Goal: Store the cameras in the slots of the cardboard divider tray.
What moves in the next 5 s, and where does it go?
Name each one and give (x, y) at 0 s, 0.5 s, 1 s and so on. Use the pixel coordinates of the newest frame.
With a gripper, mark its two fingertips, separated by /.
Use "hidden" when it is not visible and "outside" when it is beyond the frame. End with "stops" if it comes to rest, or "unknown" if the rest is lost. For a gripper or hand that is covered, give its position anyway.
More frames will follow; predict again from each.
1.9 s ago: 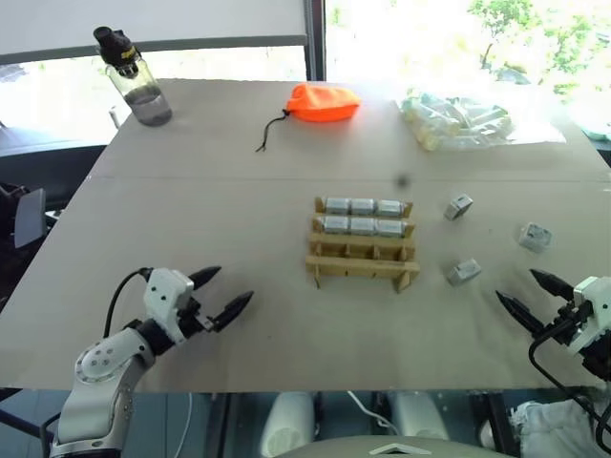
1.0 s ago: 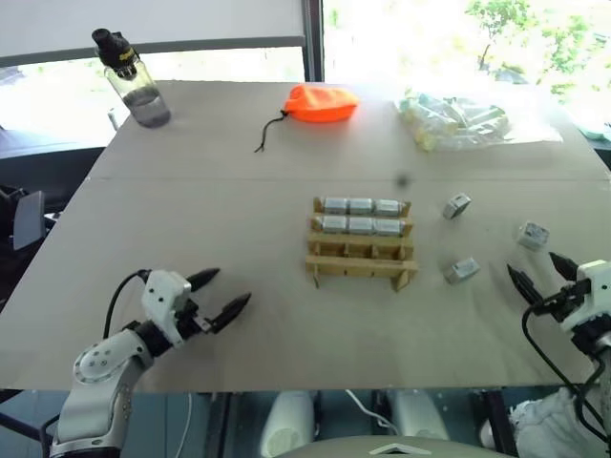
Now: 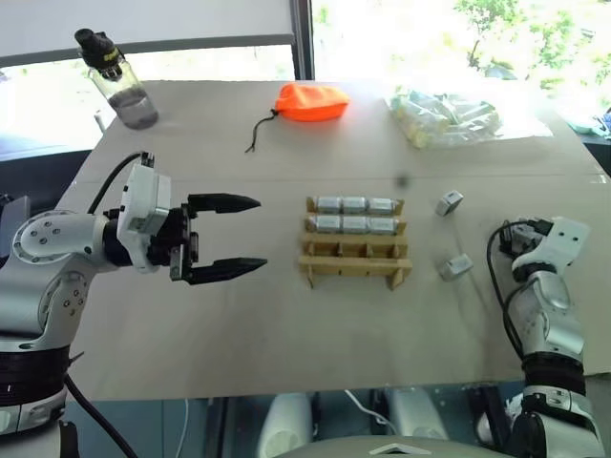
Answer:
small silver camera: (524, 235) (523, 235) (453, 190) (363, 198) (335, 211) (331, 212) (330, 217) (326, 219) (328, 226) (332, 232) (334, 233)
small silver camera: (456, 267) (456, 267) (457, 267) (461, 269) (461, 269) (461, 269) (463, 269) stops
small silver camera: (449, 203) (449, 203) hidden hidden hidden hidden hidden (459, 205) stops
left gripper: (261, 203)/(267, 260) (261, 202)/(272, 250) (268, 188)/(284, 226) (299, 173)/(316, 204) (316, 185)/(328, 217) (322, 195)/(331, 223) (321, 203)/(328, 220) (318, 206)/(324, 224) (322, 213)/(328, 230) (327, 218)/(331, 236) (329, 220)/(334, 237)
right gripper: (505, 224)/(538, 226) (511, 228)/(534, 226) (441, 197)/(455, 176) (353, 207)/(351, 181) (329, 220)/(321, 194) (329, 224)/(314, 196) (344, 240)/(324, 198) (409, 277)/(407, 226) (476, 291)/(480, 246) (521, 293)/(526, 252) (525, 309)/(525, 261)

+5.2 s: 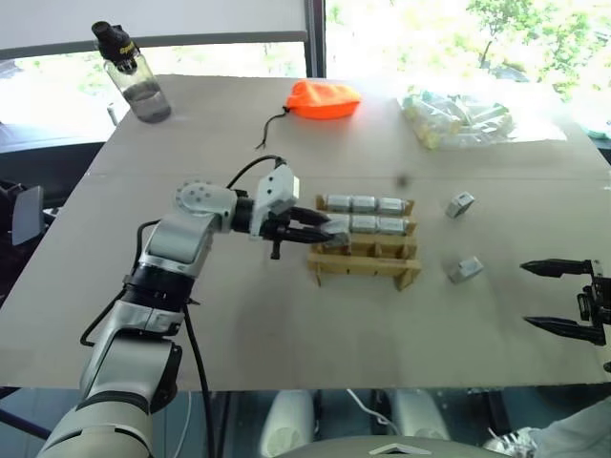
small silver camera: (335, 234) (332, 237) (331, 242) (335, 246) stops
small silver camera: (466, 270) (468, 271) (466, 270) (466, 270) (465, 269) (466, 270) (467, 269) (460, 253) (392, 223) (367, 232) (369, 248)
left gripper: (330, 220)/(335, 237) (328, 222)/(333, 239) (327, 229)/(331, 247) (334, 222)/(332, 265) (320, 217)/(322, 265) (296, 223)/(303, 275) (297, 235)/(304, 291) (296, 233)/(302, 290) (289, 227)/(298, 282) (285, 224)/(295, 277) (283, 223)/(295, 275)
right gripper: (523, 318)/(519, 265) (525, 319)/(520, 265) (527, 323)/(523, 270) (527, 323)/(523, 271) (507, 312)/(499, 262) (478, 291)/(465, 246) (471, 277)/(465, 259) (464, 261)/(458, 242) (396, 228)/(395, 209) (368, 236)/(369, 218) (374, 254)/(372, 230)

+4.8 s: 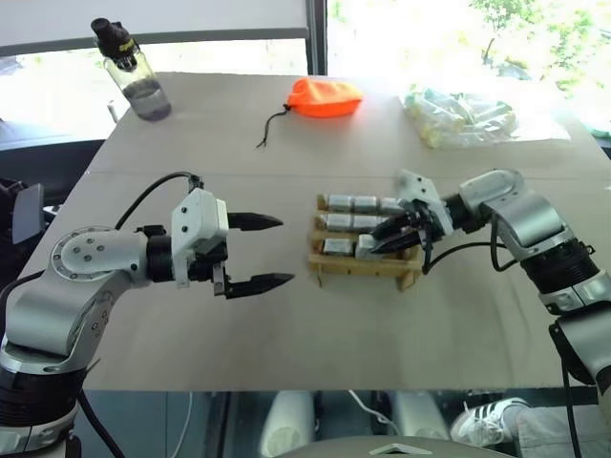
small silver camera: hidden hidden (463, 204) (452, 201) (455, 202) (455, 202) (435, 198) (406, 217) (394, 237) (393, 244) (393, 248)
right gripper: (370, 251)/(369, 233) (381, 258)/(377, 225) (419, 237)/(418, 196) (470, 223)/(462, 185) (469, 216)/(452, 192) (461, 210)/(448, 197) (443, 203)/(434, 190) (409, 227)/(405, 209) (395, 247)/(393, 229) (393, 254)/(391, 236) (406, 268)/(387, 230)

